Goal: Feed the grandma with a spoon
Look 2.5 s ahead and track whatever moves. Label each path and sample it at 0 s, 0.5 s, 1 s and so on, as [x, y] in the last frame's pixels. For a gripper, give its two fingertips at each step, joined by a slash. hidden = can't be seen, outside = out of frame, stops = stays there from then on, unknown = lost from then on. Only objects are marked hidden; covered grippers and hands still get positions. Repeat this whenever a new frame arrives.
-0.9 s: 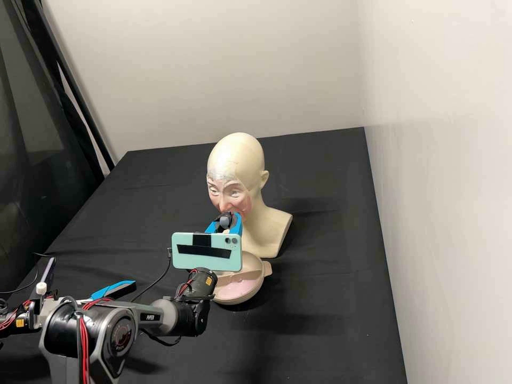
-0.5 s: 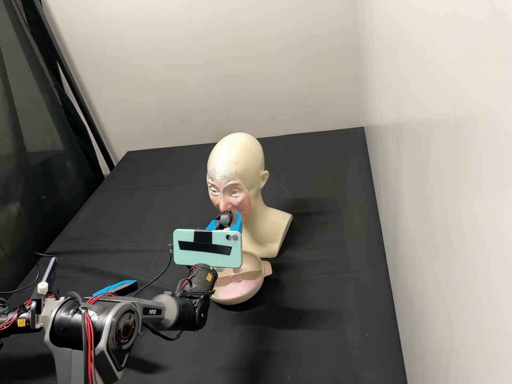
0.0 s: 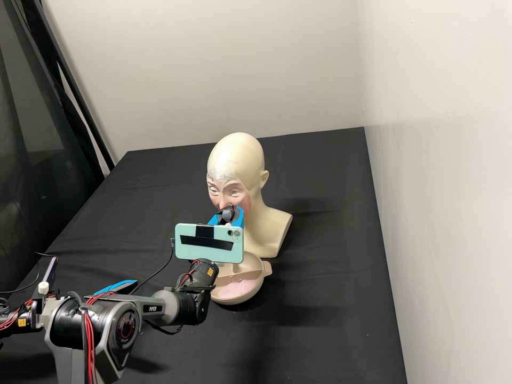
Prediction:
spoon with gray handle: [228, 213] [222, 211] [217, 211] [213, 212] [210, 216] [209, 226]
right gripper: [222, 210]/[239, 206] [217, 209]/[233, 205] [211, 208]/[228, 205] [208, 209]/[224, 206] [204, 212]/[221, 209] [203, 221]/[219, 218]

